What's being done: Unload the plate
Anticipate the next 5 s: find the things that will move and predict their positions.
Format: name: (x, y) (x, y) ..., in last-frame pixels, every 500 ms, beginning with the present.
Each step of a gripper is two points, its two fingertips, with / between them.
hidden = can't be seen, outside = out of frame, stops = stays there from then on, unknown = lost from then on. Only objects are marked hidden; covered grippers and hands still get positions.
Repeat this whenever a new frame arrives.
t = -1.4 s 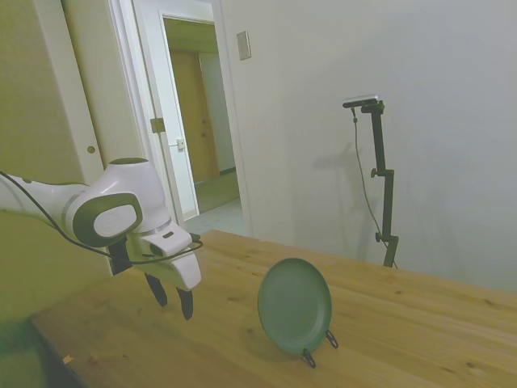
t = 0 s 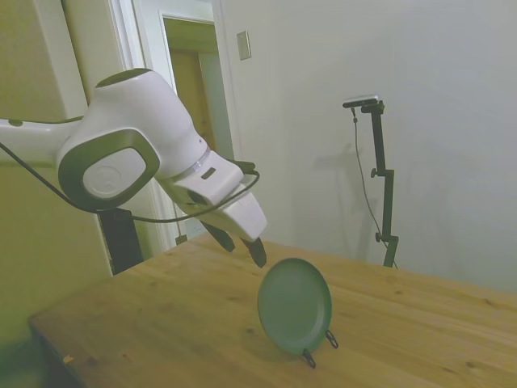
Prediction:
green plate: (295, 306) (295, 306) (295, 306) (295, 306) (295, 306) (294, 306) (291, 303) (288, 296) (277, 282) (239, 246) (233, 255)
black wire plate stand: (304, 327) (304, 327) (304, 327) (304, 327) (304, 327) (303, 326) (299, 324) (299, 320) stops
robot gripper: (232, 251)/(262, 267) (253, 256)/(287, 273) (259, 260)/(293, 279) (253, 264)/(287, 283) (253, 267)/(281, 285) (259, 273)/(274, 283) (265, 275)/(268, 278) (262, 266)/(265, 269) (250, 254)/(254, 256) (210, 221)/(214, 224) (207, 234)/(210, 236)

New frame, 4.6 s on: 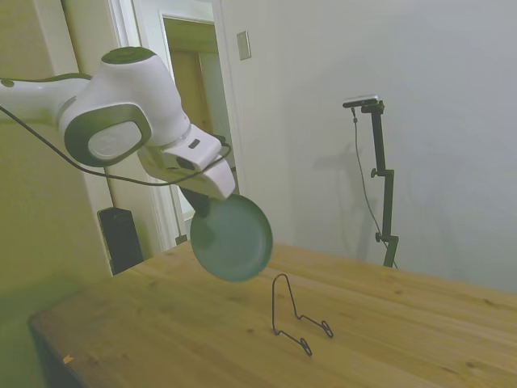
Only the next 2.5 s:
green plate: (231, 238) (233, 259) (255, 277) (261, 281) (261, 285) (262, 287)
robot gripper: (201, 214)/(205, 217) (208, 238)/(212, 241) (227, 258)/(230, 260) (234, 266)/(237, 268) (232, 265)/(241, 268) (198, 238)/(216, 242)

